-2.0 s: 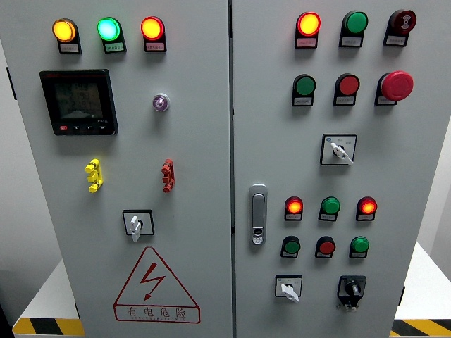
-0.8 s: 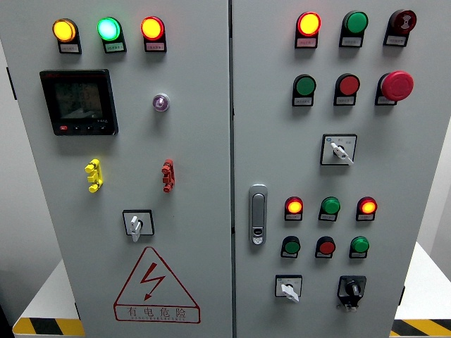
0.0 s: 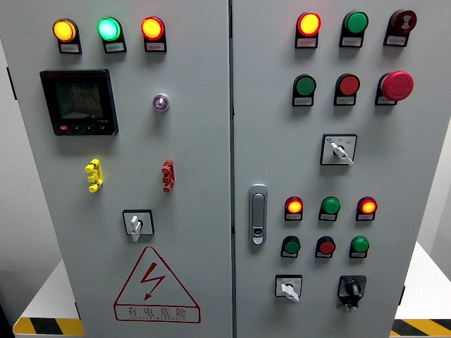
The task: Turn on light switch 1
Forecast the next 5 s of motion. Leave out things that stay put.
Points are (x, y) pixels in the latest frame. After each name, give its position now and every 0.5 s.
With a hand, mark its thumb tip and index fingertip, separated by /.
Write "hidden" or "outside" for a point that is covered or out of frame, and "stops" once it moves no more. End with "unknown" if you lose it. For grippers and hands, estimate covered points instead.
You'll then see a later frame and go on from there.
grey five-fingered robot hand: outside outside outside outside outside (133, 300)/(142, 294) (134, 270)/(135, 264) (137, 250)/(133, 245) (140, 241)/(131, 239) (142, 239)/(131, 236) (143, 236)/(131, 235)

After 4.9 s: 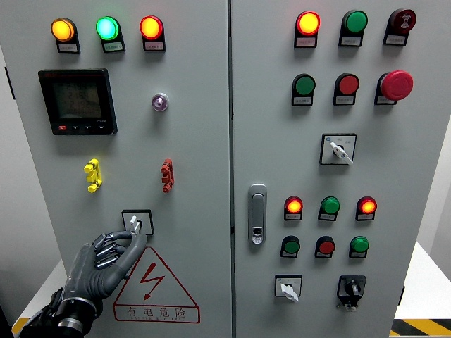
grey five-fingered robot hand: (143, 237)/(131, 235) (144, 232)/(131, 233) (143, 230)/(131, 234) (144, 230)/(131, 235) (144, 228)/(131, 233) (142, 226)/(130, 232) (141, 224)/(130, 232) (142, 223)/(130, 231) (142, 223)/(131, 231) (139, 222)/(131, 232) (138, 222)/(131, 232)

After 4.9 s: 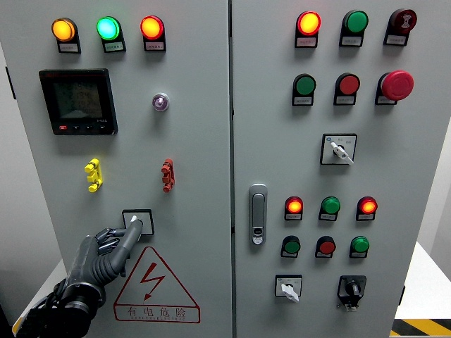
grey five-fingered robot hand: (138, 222)/(131, 232) (139, 221)/(132, 231) (140, 221)/(132, 231) (140, 221)/(133, 231) (140, 221)/(133, 231) (140, 220)/(133, 230) (140, 221)/(131, 230) (135, 220)/(130, 231) (139, 218)/(129, 232) (144, 222)/(131, 235) (141, 252)/(140, 262)

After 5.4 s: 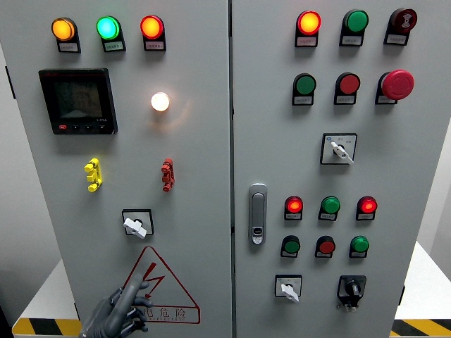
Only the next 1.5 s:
robot's left hand: (145, 287) outside outside outside

